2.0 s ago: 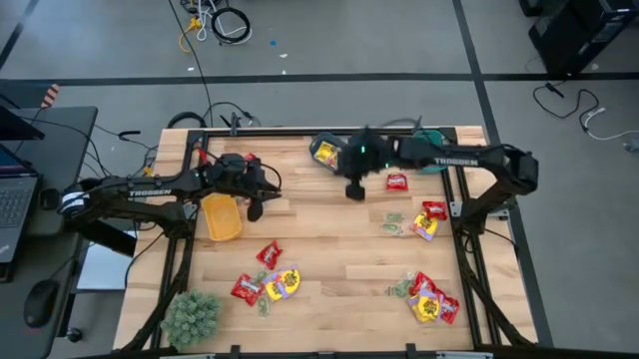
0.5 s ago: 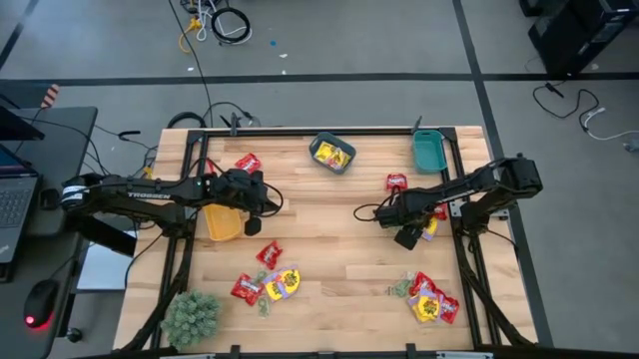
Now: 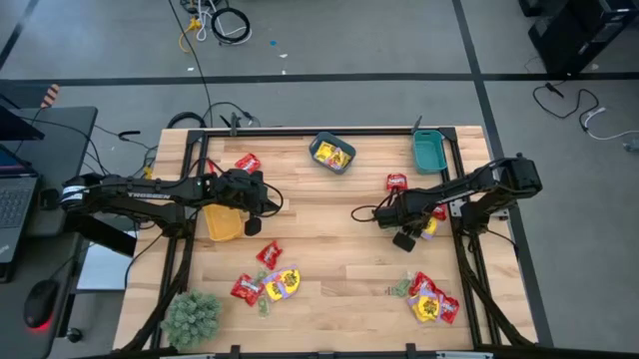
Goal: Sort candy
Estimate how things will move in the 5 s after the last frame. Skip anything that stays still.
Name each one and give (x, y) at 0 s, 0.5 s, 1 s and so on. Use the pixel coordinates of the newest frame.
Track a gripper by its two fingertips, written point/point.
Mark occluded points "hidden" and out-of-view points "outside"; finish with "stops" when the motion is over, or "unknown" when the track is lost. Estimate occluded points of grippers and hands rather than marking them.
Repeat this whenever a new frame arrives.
yellow Sour Patch candy packet: (424, 226) (421, 225) hidden hidden hidden (419, 230) (419, 230) (410, 230) hidden hidden hidden
robot's right gripper: (416, 230)/(417, 228) (397, 227)/(397, 227) (413, 242)/(418, 231) (420, 239)/(421, 238) (411, 231)/(411, 231) (398, 234)/(400, 229) (409, 241)/(417, 227) (403, 237)/(404, 236) (365, 203)/(366, 202) (333, 148)/(333, 148) (326, 151)/(327, 149)

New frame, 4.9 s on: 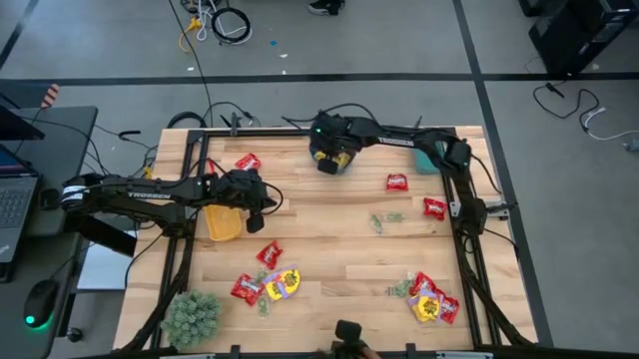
yellow Sour Patch candy packet: (423, 308) (423, 308) (423, 308) (423, 308) (423, 308) (423, 308) (423, 308) (425, 314) (426, 319) stops
robot's right gripper: (325, 149)/(326, 148) (325, 157)/(329, 144) (329, 156)/(329, 155) (332, 163)/(332, 163) (362, 221)/(362, 221) (402, 273)/(404, 266) (424, 297)/(427, 285) (428, 303)/(430, 295) (428, 304)/(428, 304) (431, 311)/(433, 300) (427, 312)/(428, 299)

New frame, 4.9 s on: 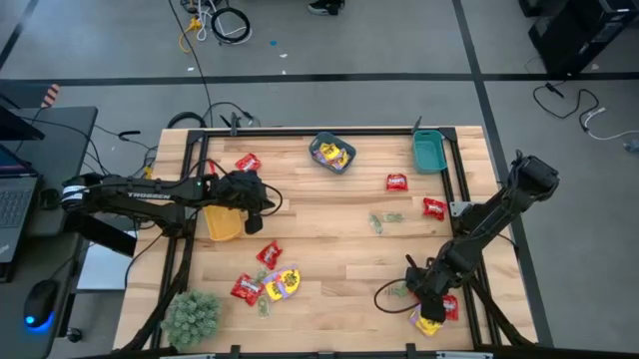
yellow Sour Patch candy packet: (431, 313) (420, 307) (400, 287) (357, 193) (334, 154) stops
robot's right gripper: (427, 310)/(428, 296) (428, 310)/(428, 310) (400, 276)/(400, 276) (356, 182)/(356, 182) (338, 146)/(338, 146) (341, 139)/(343, 134) (330, 148)/(331, 146) (327, 153)/(327, 153) (324, 148)/(324, 148) (323, 151)/(323, 151) (317, 145)/(317, 145)

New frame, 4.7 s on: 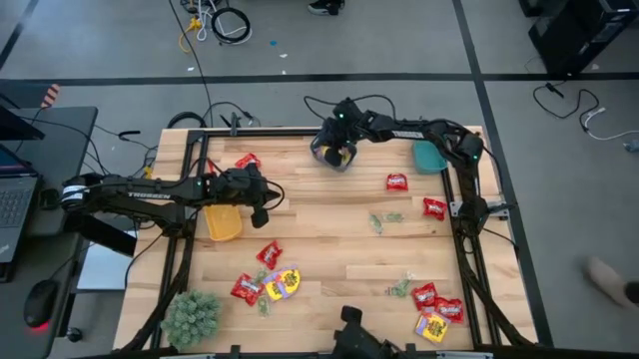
yellow Sour Patch candy packet: (288, 281) (288, 281) (288, 281) (288, 281) (288, 282) (290, 283) (292, 283) (291, 284) (290, 282) (292, 272) (303, 224)
robot's left gripper: (280, 195)/(280, 195) (276, 212)/(276, 212) (273, 250)/(272, 254) (290, 258)/(288, 270) (293, 270)/(291, 282) (294, 273)/(293, 277) (297, 264)/(297, 264) (288, 273)/(288, 274) (287, 275)/(287, 275) (289, 271)/(289, 271) (287, 243)/(287, 243)
robot's right gripper: (320, 144)/(320, 144) (316, 169)/(316, 169) (321, 202)/(321, 202) (324, 214)/(324, 214) (324, 216)/(324, 216) (325, 213)/(325, 213) (321, 232)/(321, 231) (310, 279)/(306, 270) (305, 286)/(301, 278) (302, 269)/(301, 269) (316, 193)/(316, 193)

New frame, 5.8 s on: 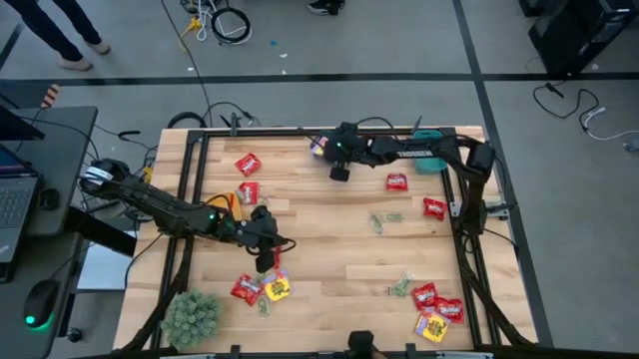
yellow Sour Patch candy packet: (276, 286) (276, 286) (276, 286) (277, 287) (277, 287) (278, 289) (277, 279) (287, 244) (299, 214) (306, 202) (314, 188)
robot's left gripper: (287, 242)/(287, 242) (282, 250)/(282, 251) (273, 262)/(273, 270) (270, 268)/(270, 284) (277, 271)/(279, 287) (280, 275)/(281, 286) (280, 271)/(280, 272) (290, 238)/(290, 238) (304, 197)/(304, 197) (303, 189)/(303, 189) (311, 193)/(311, 193)
robot's right gripper: (332, 150)/(332, 150) (335, 153)/(336, 148) (338, 160)/(344, 143) (332, 177)/(337, 159) (331, 184)/(335, 165) (331, 183)/(334, 166) (337, 176)/(339, 167) (341, 192)/(341, 190) (323, 211)/(325, 202) (317, 211)/(319, 199) (317, 202)/(319, 196)

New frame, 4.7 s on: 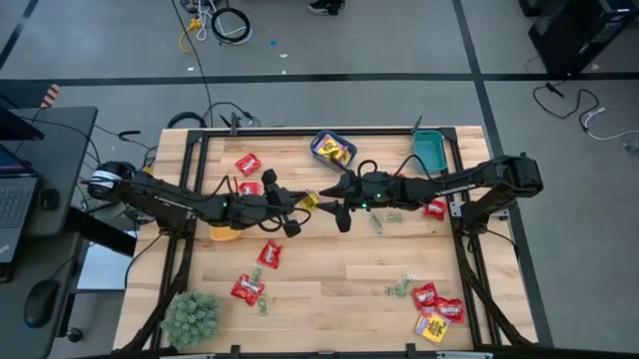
yellow Sour Patch candy packet: (308, 200) (319, 180) (330, 159) (335, 155) (337, 154) stops
robot's left gripper: (308, 192)/(308, 192) (311, 193)/(311, 194) (302, 180)/(307, 189) (305, 190)/(306, 192) (302, 197)/(302, 197) (301, 199)/(301, 200) (298, 202)/(298, 202) (297, 201)/(297, 201) (298, 203)/(298, 203) (302, 212)/(302, 212) (303, 215)/(303, 215)
robot's right gripper: (317, 205)/(319, 194) (318, 197)/(318, 196) (327, 166)/(327, 166) (345, 148)/(345, 148) (343, 155)/(344, 154) (343, 148)/(351, 140) (335, 149)/(335, 149) (334, 151)/(334, 151) (346, 164)/(349, 158) (375, 265)/(378, 255) (414, 323)/(423, 309)

